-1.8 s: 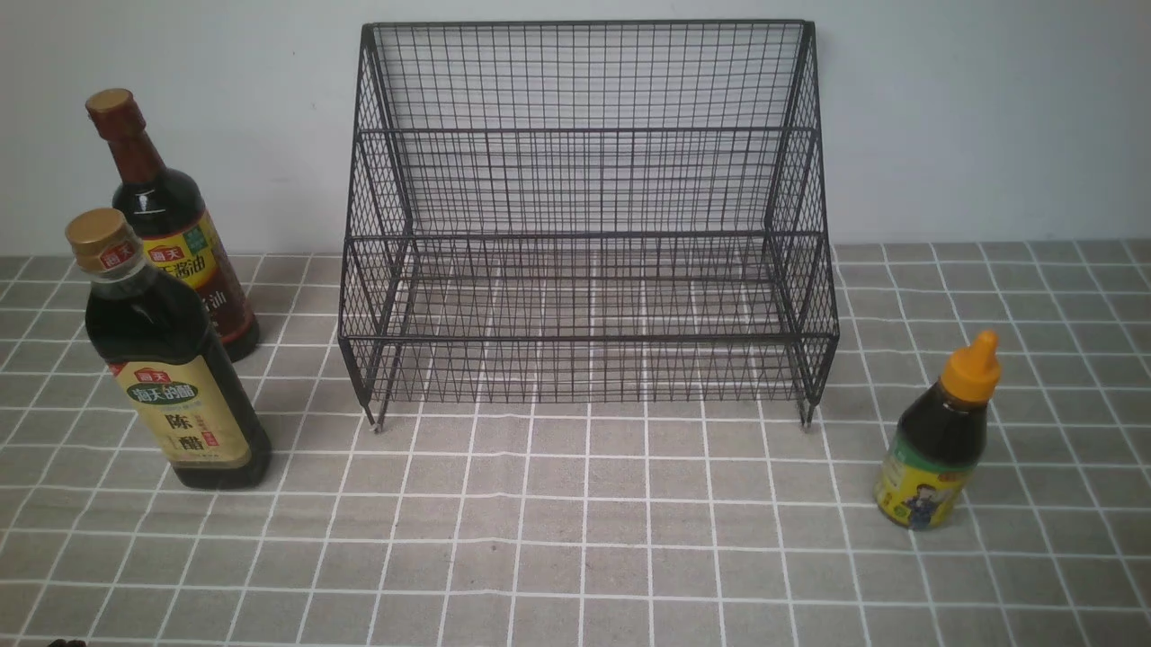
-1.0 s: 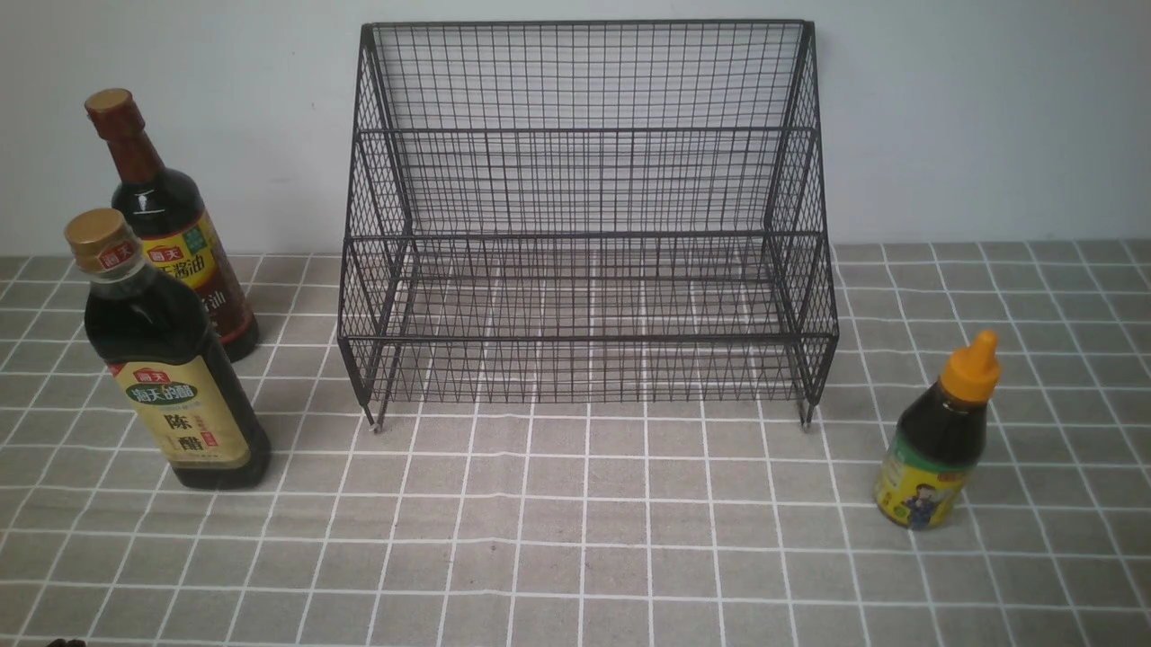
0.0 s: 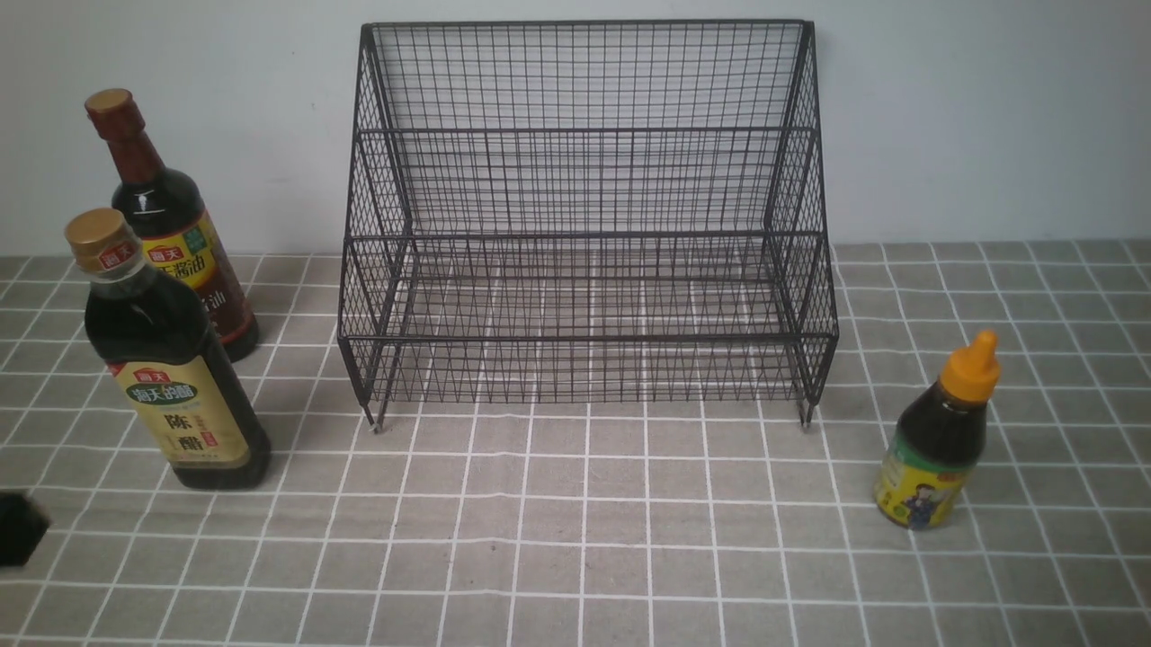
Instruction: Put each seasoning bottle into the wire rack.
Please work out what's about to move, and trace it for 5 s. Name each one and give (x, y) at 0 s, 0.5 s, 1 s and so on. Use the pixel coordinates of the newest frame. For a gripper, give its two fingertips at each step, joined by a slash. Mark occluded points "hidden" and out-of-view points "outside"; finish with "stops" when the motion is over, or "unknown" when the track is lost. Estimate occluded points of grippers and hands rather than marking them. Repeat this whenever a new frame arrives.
large vinegar bottle with beige label: (173, 358) (173, 358) (167, 348) (139, 299) (160, 225) (310, 164) (371, 202) (384, 230) (392, 242) stops
left gripper: (40, 536)/(25, 500) (93, 380)/(83, 326) (132, 245)/(126, 179) (110, 195)/(109, 138) (126, 115)/(125, 75) (283, 27)/(281, 4) (391, 68)/(378, 29) (417, 109)/(390, 63) (332, 163)/(319, 106) (179, 232)/(192, 158) (86, 208)/(111, 123)

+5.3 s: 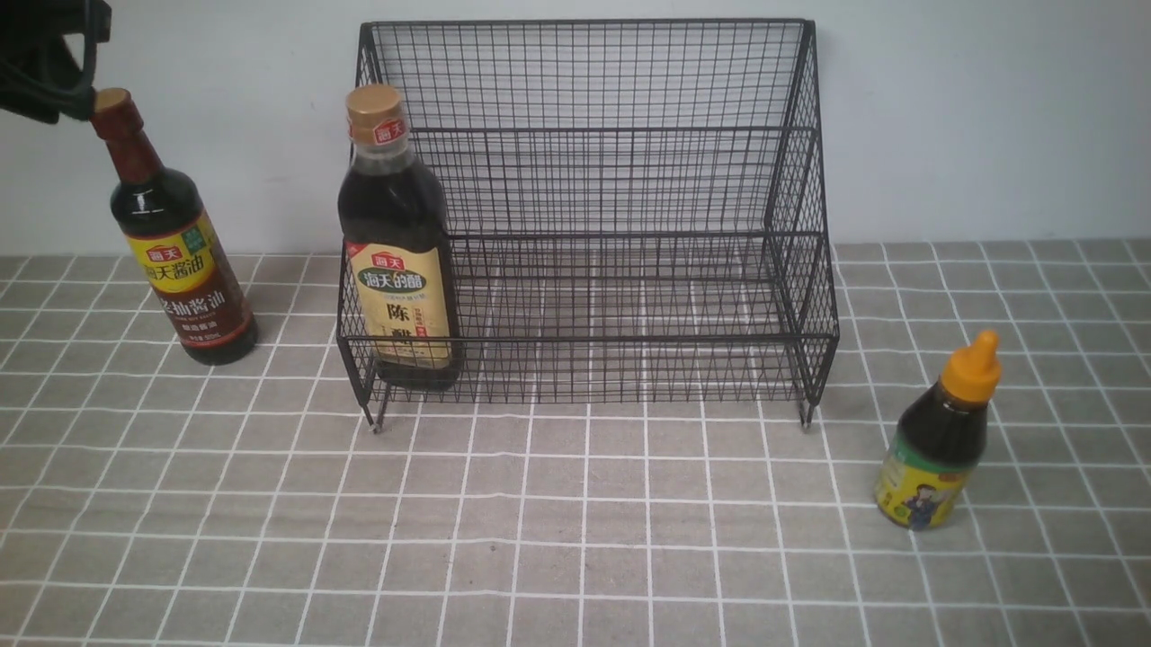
soy sauce bottle with red neck: (174, 239) (174, 239) (174, 239) (175, 227) (191, 125) (248, 15) (335, 12) (388, 32) (415, 135) (430, 190) (437, 192)
left gripper: (86, 111)/(104, 25) (118, 122)/(134, 88) (142, 150)/(162, 116) (141, 140)/(166, 106) (155, 101)/(180, 68) outside outside outside outside (387, 79)/(439, 76) outside

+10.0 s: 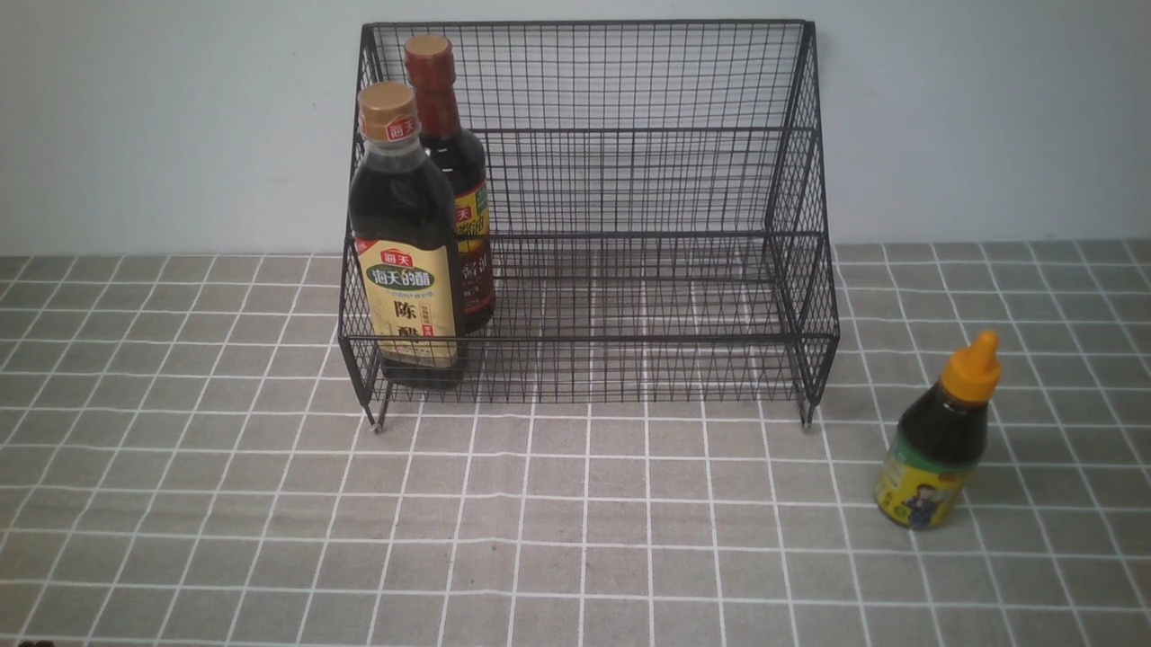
small squeeze bottle with orange cap: (937, 439) (937, 439) (937, 439) (947, 414) (973, 354) (889, 230) (805, 232) (774, 274) (759, 294) stops
right gripper: outside outside (1006, 365)/(978, 326) (960, 342)/(929, 310) (978, 285)/(946, 251) (913, 155)/(891, 119) (827, 159)/(807, 127) (779, 207)/(756, 174) (752, 230)/(728, 198) outside outside

